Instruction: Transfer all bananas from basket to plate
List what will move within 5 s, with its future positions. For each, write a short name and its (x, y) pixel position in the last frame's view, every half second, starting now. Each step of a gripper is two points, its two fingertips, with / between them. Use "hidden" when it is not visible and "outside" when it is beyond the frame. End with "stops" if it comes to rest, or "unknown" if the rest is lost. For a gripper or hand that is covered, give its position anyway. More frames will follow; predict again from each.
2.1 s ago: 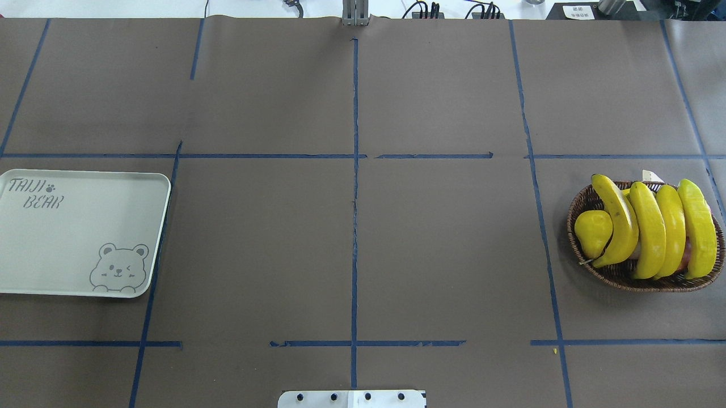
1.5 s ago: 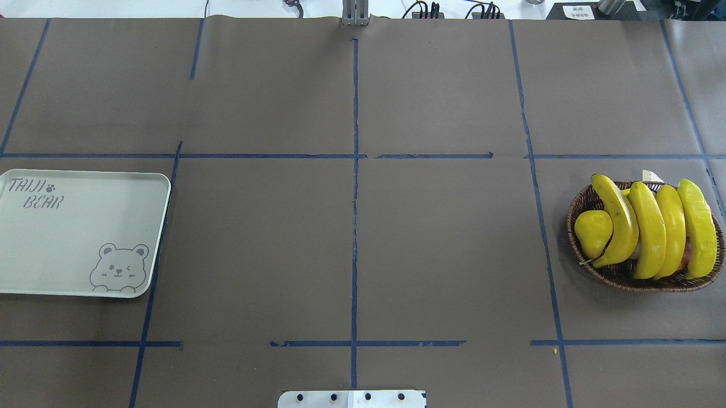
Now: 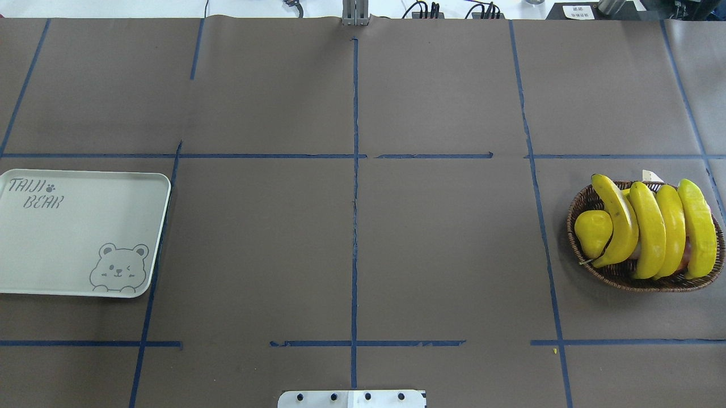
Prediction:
robot's right gripper: outside outside outside outside outside outside outside (705, 224)/outside (694, 235)/outside (698, 240)/outside (697, 241)/outside

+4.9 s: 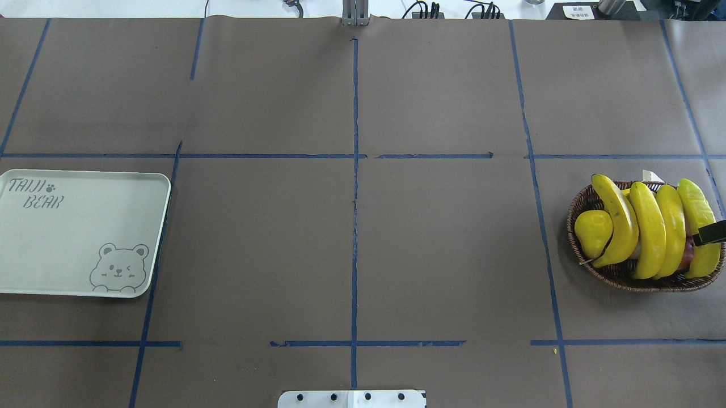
greenish-yellow banana: (702, 228) (705, 228) hidden hidden hidden hidden (594, 129) (484, 156) (406, 190) (359, 216) (341, 228)
robot's left gripper: outside outside outside outside outside outside outside/(23, 113) (138, 141)/(175, 117) (231, 163)/(261, 127) (293, 175)/(323, 134) (320, 199)/(351, 160)
robot's right gripper: (697, 241)/outside (698, 243)/outside (703, 244)/(721, 243) (724, 238)/outside outside (719, 147)/outside (581, 137)/(599, 140) (467, 167)/(486, 172) (394, 202)/(412, 209) (344, 235)/(363, 240) (329, 242)/(349, 247)

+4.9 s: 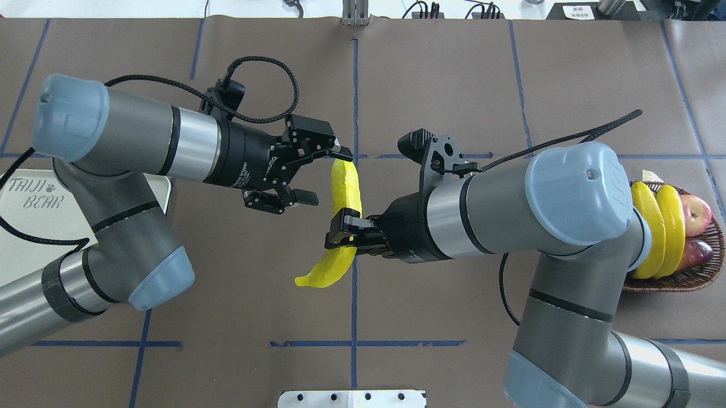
greenish-yellow banana: (341, 228) (341, 229) (342, 229) (349, 231) (293, 224) (198, 210) (107, 198) (55, 215) (22, 226) stops
robot's left gripper: (317, 195)/(348, 155) (329, 209)/(359, 173) (339, 209)/(364, 181) (347, 205)/(361, 189) (343, 204)/(355, 190) (271, 176)/(283, 167) (103, 178)/(118, 174) (36, 198)/(52, 195) (23, 210)/(38, 206) (19, 213)/(35, 209) outside/(21, 189)
robot's right gripper: (329, 241)/(349, 247) (328, 242)/(348, 248) (328, 242)/(348, 248) (326, 241)/(348, 248) (318, 231)/(369, 247) (351, 202)/(400, 221) (401, 174)/(447, 192) (413, 172)/(458, 188) stops

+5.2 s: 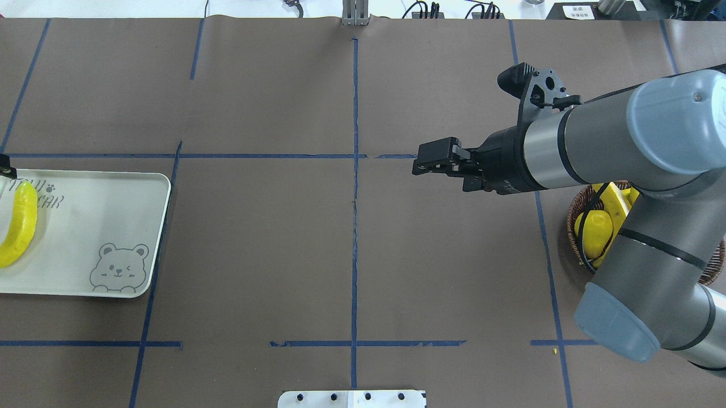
yellow banana: (650, 229) (650, 229) (650, 229) (650, 229) (650, 229) (650, 229) (650, 229) (651, 228) (659, 220) (659, 203) (613, 181)
robot's left gripper: outside/(13, 175) outside/(20, 152) outside/(37, 152) (21, 171)/(62, 161) (23, 172)/(65, 162) (24, 171)/(65, 161) (24, 171)/(65, 161) (24, 171)/(65, 161) (24, 171)/(66, 161) (25, 172)/(67, 162) (39, 171)/(80, 161)
robot's right gripper: (418, 169)/(464, 184) (494, 189)/(541, 192) (583, 209)/(632, 203) (615, 226)/(665, 217) (636, 241)/(682, 231) (641, 245)/(678, 238) (643, 247)/(675, 240) (643, 245)/(670, 239) (651, 239)/(670, 236) (674, 215)/(692, 215) (668, 185)/(683, 187)

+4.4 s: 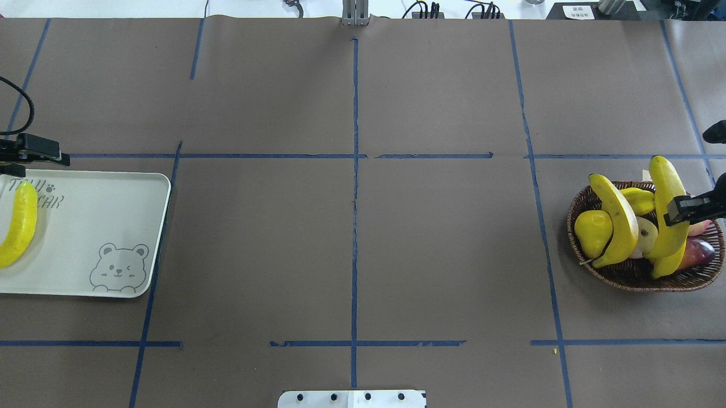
yellow banana: (672, 209) (625, 187) (579, 165) (492, 166) (405, 200) (363, 223) (360, 228) (360, 229) (345, 224) (308, 210) (255, 199)
robot's left gripper: (25, 172)/(67, 162) (28, 171)/(70, 162) (112, 162)/(149, 144) (225, 155)/(257, 119) (282, 170)/(316, 130) (317, 194)/(353, 156) (346, 216)/(383, 180) (358, 223)/(392, 192) (369, 217)/(385, 203) (354, 206)/(367, 195) (264, 175)/(276, 165)
robot's right gripper: (667, 222)/(686, 221) (681, 196)/(698, 197) (593, 169)/(608, 172) (491, 170)/(507, 175) (391, 211)/(409, 217) (356, 234)/(374, 239) (352, 240)/(370, 244) (352, 241)/(370, 245) (349, 241)/(374, 246) (347, 234)/(397, 246) (380, 222)/(427, 236)

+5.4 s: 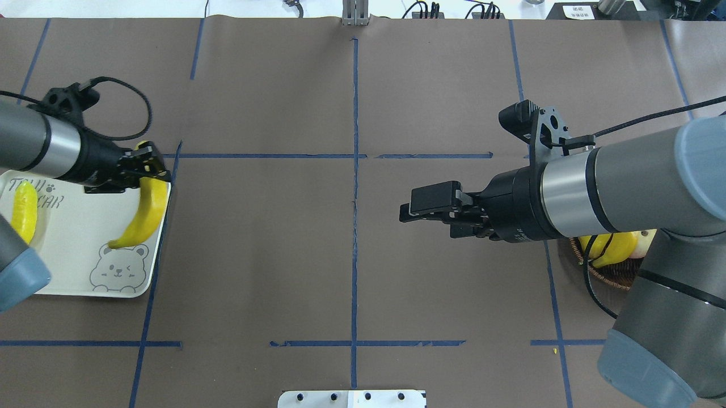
yellow banana: (149, 201) (85, 224) (60, 227) (48, 227) stops
robot's left gripper: (160, 184)/(173, 177) (86, 210)/(101, 206) (66, 213)/(81, 210) (50, 213)/(68, 211) (33, 204)/(79, 198) (35, 190)/(82, 184) (45, 184)/(92, 176) (54, 180)/(100, 170) stops
robot's right gripper: (402, 215)/(448, 230) (412, 211)/(458, 226) (415, 211)/(460, 227) (415, 211)/(460, 227) (428, 202)/(473, 218) (509, 202)/(557, 209) (592, 239)/(636, 236) (618, 249)/(661, 250) (614, 244)/(656, 248) (609, 239)/(650, 244) (602, 233)/(642, 238)

